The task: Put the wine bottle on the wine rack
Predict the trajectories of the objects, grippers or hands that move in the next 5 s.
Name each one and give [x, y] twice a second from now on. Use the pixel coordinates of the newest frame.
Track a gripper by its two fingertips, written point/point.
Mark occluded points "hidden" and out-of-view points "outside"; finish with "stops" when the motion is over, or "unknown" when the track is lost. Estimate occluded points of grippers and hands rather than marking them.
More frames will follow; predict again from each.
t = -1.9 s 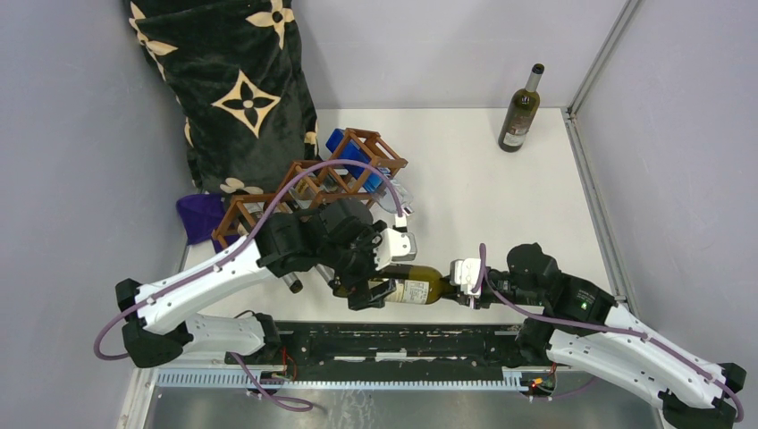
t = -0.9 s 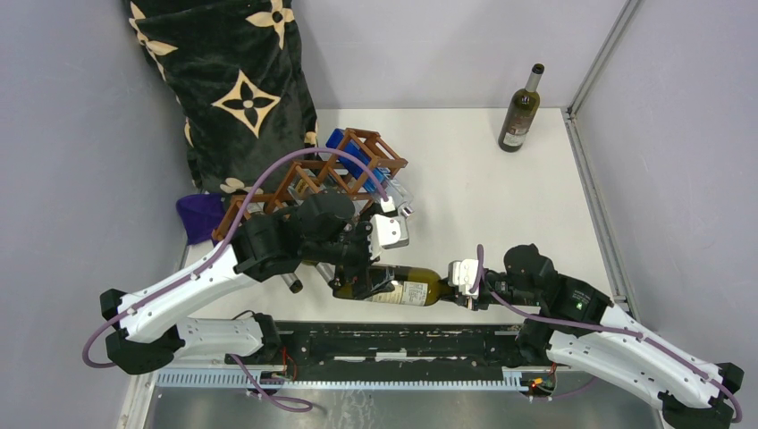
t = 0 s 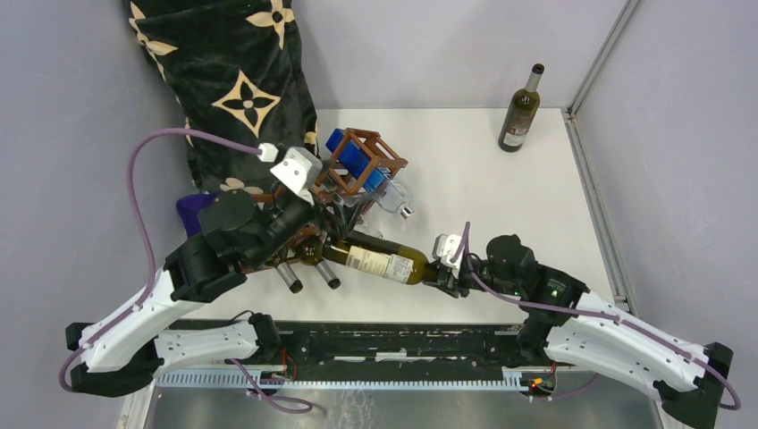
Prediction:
dark wine bottle with cream label: [383, 260] [372, 223] [365, 190] [358, 177] [352, 171] [345, 169] stops
robot's left gripper: [337, 162]/[374, 191] [331, 125]/[375, 148] [292, 126]/[338, 140] [291, 129]/[337, 142] stops
robot's right gripper: [423, 280]/[426, 267] [401, 249]/[406, 239] [392, 228]/[400, 220] [384, 216]/[393, 209] [377, 208]/[386, 202] [367, 202]/[376, 198] [346, 190]/[373, 177] [351, 189]/[381, 173] [359, 196]/[387, 176] [377, 188]/[405, 166] [422, 157]/[455, 141]

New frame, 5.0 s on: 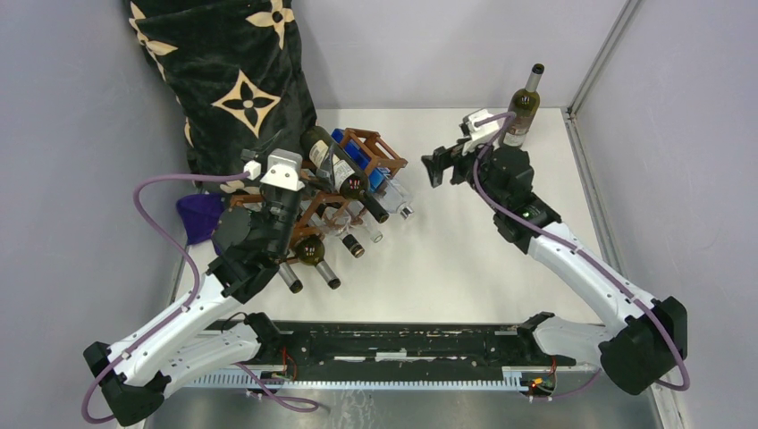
green wine bottle with brown label and silver neck: [521, 113] [521, 113] [521, 113] [521, 113] [521, 117] [518, 146] [512, 187] [499, 219] [488, 238] [481, 248] [473, 257]
robot's left gripper: [286, 130]/[332, 142] [282, 129]/[329, 142] [275, 130]/[322, 141] [270, 128]/[317, 138] [272, 127]/[319, 138] [280, 125]/[326, 140] [299, 127]/[343, 147] [335, 136]/[371, 163] [369, 152]/[396, 184] [378, 155]/[403, 189] [390, 160]/[415, 191]
robot's right gripper: [425, 155]/[459, 140] [521, 133]/[555, 141] [509, 129]/[542, 127] [509, 106]/[542, 100] [509, 96]/[535, 92] [516, 119]/[542, 121] [517, 159]/[538, 170] [508, 189]/[525, 197] [492, 212]/[502, 220] [482, 219]/[492, 228] [474, 227]/[484, 234]

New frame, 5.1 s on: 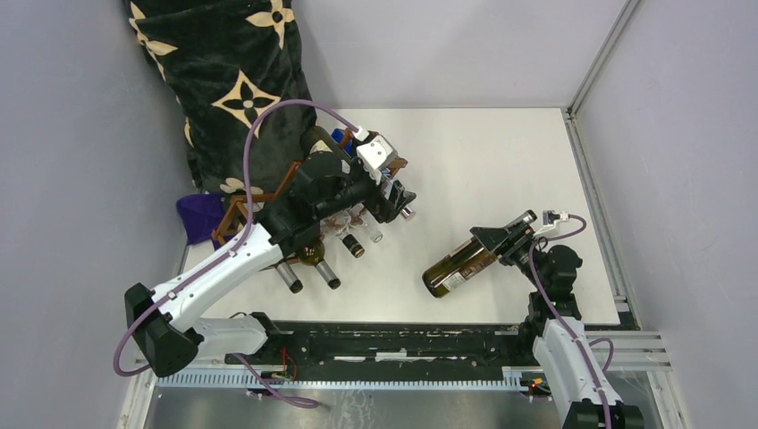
green wine bottle with brown label and silver neck: [471, 258] [469, 259] [468, 260] [467, 261] [466, 261] [460, 261] [443, 264] [425, 267] [394, 274] [378, 278] [377, 281]
robot's left gripper: [390, 166]/[415, 195] [372, 211]/[396, 231] [384, 250]/[409, 274] [393, 253]/[417, 277] [419, 263]/[442, 289] [435, 265]/[457, 290] [436, 270]/[454, 292] [400, 266]/[415, 292] [372, 264]/[379, 295] [355, 259]/[353, 293] [355, 260]/[351, 294]
robot's right gripper: [473, 228]/[483, 235] [469, 231]/[479, 236] [467, 232]/[476, 236] [466, 231]/[474, 235] [465, 230]/[470, 233] [462, 232]/[465, 234] [459, 236]/[464, 237] [455, 246]/[463, 236] [452, 257]/[459, 240] [440, 272]/[445, 244] [428, 296]/[430, 270]

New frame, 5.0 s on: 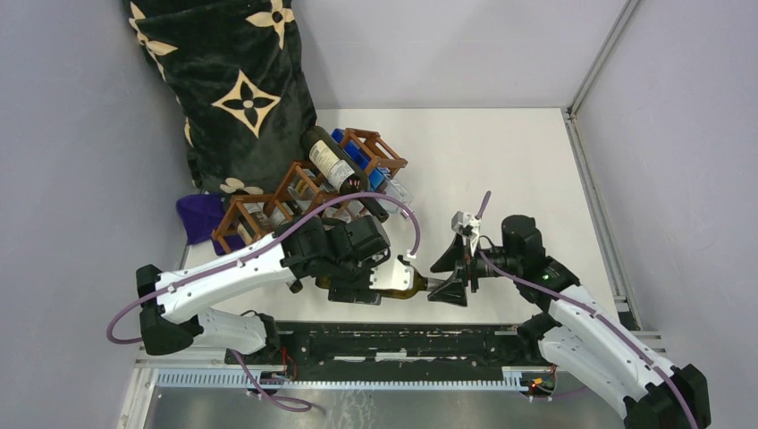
green wine bottle with brown label and silver neck: [377, 281] [378, 283] [376, 283] [375, 279] [375, 272] [374, 265] [371, 257] [367, 249] [357, 240] [350, 234] [344, 231]
robot's left gripper: [355, 260]/[351, 294] [357, 263]/[352, 296] [356, 262]/[350, 296] [360, 248]/[359, 290] [361, 244]/[363, 290] [357, 227]/[370, 274] [368, 228]/[383, 272] [370, 210]/[394, 246] [360, 197]/[388, 228] [349, 193]/[378, 222] [341, 192]/[371, 219]
robot's right gripper: [428, 297]/[430, 270] [415, 305]/[415, 293] [415, 307]/[414, 297] [413, 305]/[413, 296] [412, 303]/[410, 294] [410, 297]/[409, 289] [407, 294]/[406, 286] [400, 285]/[400, 278] [388, 277]/[388, 270] [379, 274]/[380, 267] [373, 271]/[374, 264]

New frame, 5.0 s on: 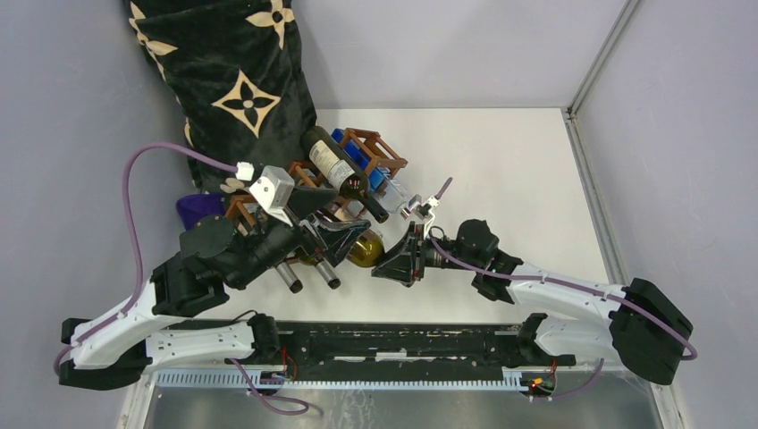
green wine bottle with brown label and silver neck: [343, 231] [339, 230] [336, 229] [328, 224] [317, 218] [304, 211] [291, 204] [286, 201] stops
robot's left gripper: [341, 192]/[371, 219] [336, 192]/[367, 219] [333, 192]/[365, 218] [331, 192]/[363, 216] [326, 192]/[359, 216] [316, 188]/[350, 212] [310, 189]/[344, 213] [309, 191]/[342, 215] [309, 190]/[342, 215] [334, 180]/[368, 206] [357, 177]/[392, 201]
robot's right gripper: [372, 270]/[374, 263] [368, 270]/[370, 263] [365, 270]/[367, 263] [356, 267]/[359, 260] [342, 257]/[347, 250] [310, 253]/[318, 246] [302, 242]/[311, 238] [281, 230]/[304, 221] [296, 236]/[319, 221] [363, 275]/[380, 238] [411, 253]/[436, 225]

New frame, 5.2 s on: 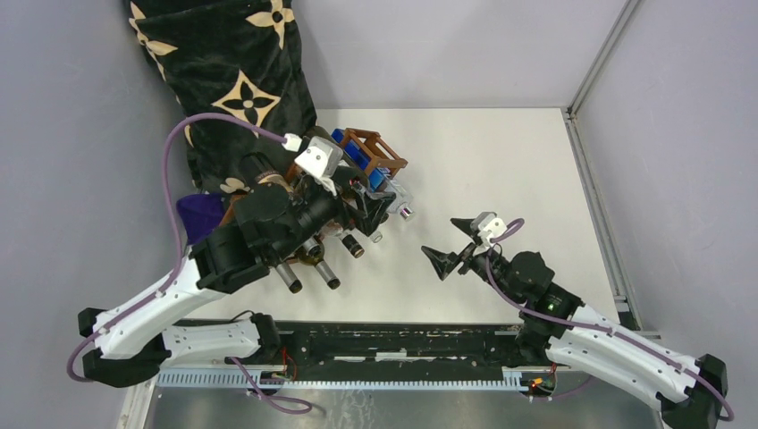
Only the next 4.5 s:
robot's left gripper: [358, 169]/[393, 192] [364, 172]/[395, 188] [380, 122]/[413, 118] [414, 111]/[454, 102] [413, 128]/[452, 136] [360, 158]/[395, 178] [353, 157]/[388, 175] [341, 147]/[376, 168] [332, 140]/[369, 162] [326, 143]/[363, 164]
robot's right gripper: [422, 245]/[450, 219] [435, 245]/[463, 221] [434, 247]/[463, 223] [429, 245]/[457, 221] [430, 241]/[459, 217] [441, 225]/[474, 201] [444, 187]/[480, 169] [473, 152]/[513, 147] [503, 141]/[544, 145] [505, 140]/[546, 144]

